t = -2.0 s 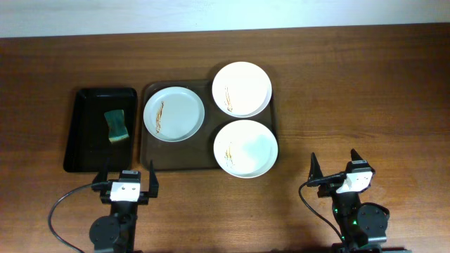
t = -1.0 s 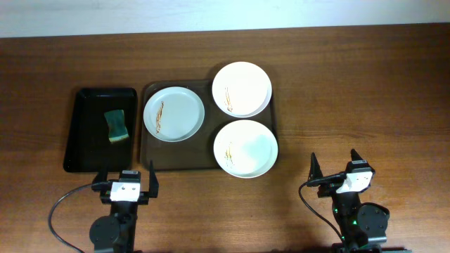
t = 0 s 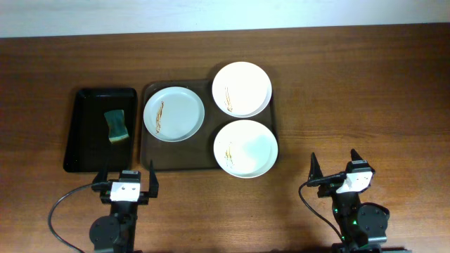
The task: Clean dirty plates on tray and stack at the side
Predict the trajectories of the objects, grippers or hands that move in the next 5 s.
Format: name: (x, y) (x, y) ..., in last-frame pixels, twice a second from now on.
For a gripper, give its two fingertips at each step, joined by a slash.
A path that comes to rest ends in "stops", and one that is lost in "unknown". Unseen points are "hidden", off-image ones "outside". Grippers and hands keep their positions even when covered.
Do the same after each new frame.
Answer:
robot's left gripper: (109, 160)/(149, 161) (108, 159)/(148, 160) (99, 148)/(143, 150) (107, 86)/(149, 98) (124, 66)/(158, 78) (109, 86)/(147, 86) (76, 107)/(108, 92) (74, 98)/(105, 84) (74, 99)/(105, 84) (94, 108)/(110, 100) (109, 124)/(126, 117)
robot's right gripper: (314, 154)/(350, 150) (319, 151)/(356, 150) (318, 150)/(355, 148) (323, 122)/(362, 121) (302, 78)/(337, 78) (244, 76)/(274, 72) (202, 76)/(227, 71) (195, 109)/(208, 108) (200, 112)/(205, 112) stops

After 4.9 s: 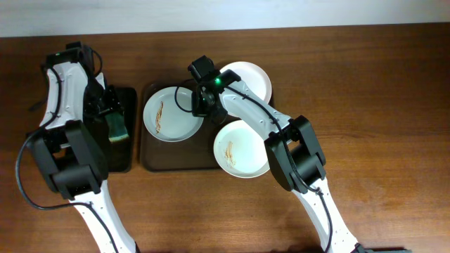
green and yellow sponge: (117, 126) (117, 126) (115, 121) (107, 111) (130, 97) (157, 105) (163, 127) (161, 120) (158, 105) (167, 105) (176, 105)
robot's left gripper: (107, 122)/(124, 115) (119, 129)/(122, 128) (117, 121)/(117, 121) (105, 108)/(105, 108) (128, 100)/(128, 100) (165, 106)/(165, 106) (165, 133)/(165, 133) (170, 118)/(170, 118) (158, 102)/(158, 102) (177, 108)/(177, 108) (173, 109)/(173, 109)

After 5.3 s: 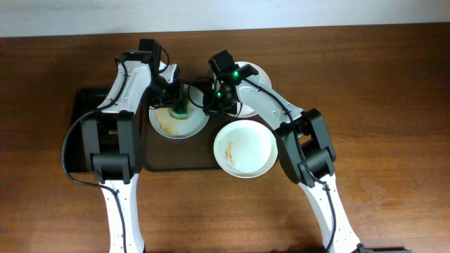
green and yellow sponge: (181, 105) (167, 112) (160, 90) (135, 79) (136, 81) (136, 85) (136, 85) (136, 84) (136, 83) stops
pale blue plate: (179, 112) (177, 113) (182, 112) (192, 117) (200, 106) (202, 88) (226, 78) (297, 89) (329, 111) stops
robot's left gripper: (183, 106)/(183, 106) (164, 111)/(164, 111) (165, 76)/(165, 76) (135, 73)/(135, 73) (136, 81)/(136, 81) (136, 82)/(136, 82) (136, 81)/(136, 81) (136, 81)/(136, 81) (137, 80)/(137, 80) (140, 79)/(140, 79) (140, 78)/(140, 78)
robot's right gripper: (207, 114)/(207, 114) (205, 116)/(205, 116) (205, 115)/(206, 116) (219, 115)/(219, 115) (243, 96)/(243, 96) (220, 86)/(220, 86) (227, 94)/(228, 94) (360, 88)/(360, 88) (354, 130)/(355, 130) (347, 125)/(370, 141) (303, 102)/(326, 111)

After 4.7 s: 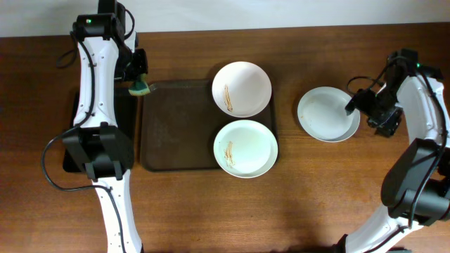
green and yellow sponge: (139, 82) (139, 82) (139, 82) (139, 82) (139, 85) (145, 90) (156, 100) (167, 116) (169, 121) stops
greenish white plate: (245, 149) (245, 149) (245, 149) (209, 136) (192, 136) (184, 136) (183, 136) (182, 135) (184, 129) (184, 127) (185, 125)
robot's left gripper: (140, 79)/(140, 79) (140, 78)/(140, 78) (140, 78)/(140, 78) (140, 78)/(140, 78) (140, 84)/(140, 84) (146, 87)/(146, 87) (161, 93)/(161, 93) (171, 114)/(171, 114) (167, 140)/(167, 140) (174, 118)/(174, 118) (172, 132)/(172, 132)
robot's right gripper: (349, 114)/(374, 131) (266, 126)/(287, 129) (271, 151)/(279, 153) (243, 136)/(243, 136) (208, 138)/(222, 139) (212, 135)/(215, 135) stops

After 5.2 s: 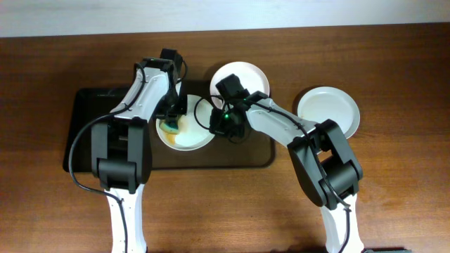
green and yellow sponge: (170, 122) (170, 124) (167, 146) (168, 142) (170, 137) (171, 131) (174, 117) (181, 105) (181, 116) (173, 102) (172, 70)
greenish white plate: (186, 122) (184, 129) (183, 139) (183, 136) (184, 132) (186, 125) (189, 115) (189, 117) (184, 127) (181, 132) (191, 132)
robot's left gripper: (175, 121)/(175, 121) (174, 123)/(174, 123) (170, 149)/(170, 149) (178, 118)/(178, 118) (175, 101)/(175, 101) (175, 138)/(175, 138) (178, 115)/(178, 115) (184, 101)/(184, 101) (164, 121)/(164, 121) (181, 119)/(181, 119) (171, 69)/(171, 69)

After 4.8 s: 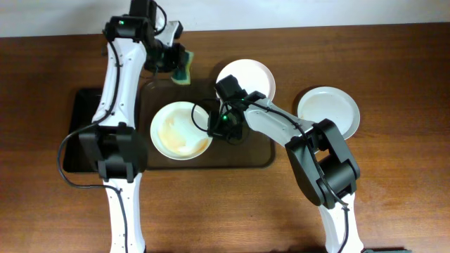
green and yellow sponge: (182, 68) (161, 72) stops
greenish white plate: (181, 131) (209, 132) (237, 118) (225, 93) (231, 94) (269, 97) (324, 105) (331, 112) (335, 115) stops
pinkish white plate: (245, 86) (245, 86) (245, 86) (245, 86) (245, 86) (245, 86) (245, 86) (245, 86) (245, 86) (225, 107) (216, 117)
robot's left gripper: (184, 68)/(184, 68) (162, 70)/(162, 70) (162, 71)/(162, 71) stops
robot's right gripper: (211, 136)/(211, 136) (238, 130)/(238, 130) (263, 116)/(263, 116) (249, 101)/(249, 101) (247, 103)/(247, 103) (320, 94)/(320, 94) (350, 118)/(350, 118) (351, 122)/(366, 134) (282, 87)/(291, 91) (261, 109)/(262, 110) (229, 114)/(250, 114)

